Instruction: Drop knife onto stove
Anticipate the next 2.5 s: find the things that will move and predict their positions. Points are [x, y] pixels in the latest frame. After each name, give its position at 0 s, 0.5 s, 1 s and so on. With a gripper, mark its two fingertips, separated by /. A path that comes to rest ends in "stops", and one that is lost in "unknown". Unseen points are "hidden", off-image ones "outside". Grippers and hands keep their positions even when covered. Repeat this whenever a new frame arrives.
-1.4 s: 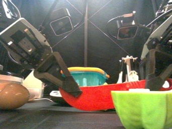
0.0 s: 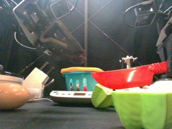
red plastic knife: [132, 76] [119, 75] [106, 73] [95, 74] [95, 82] [98, 91]
green toy starfruit piece: [104, 96] [105, 97] [107, 97] [109, 98] stops
left gripper: [84, 57]/[83, 64] [79, 55]/[78, 61] [74, 53]/[74, 59] [69, 52]/[69, 57] [67, 53]/[67, 59] [67, 53]/[67, 59]
right gripper: [171, 77]/[169, 74] [151, 77]/[150, 74] [130, 76]/[131, 74] [113, 77]/[114, 75] [109, 82]/[112, 81] [107, 85]/[113, 85]

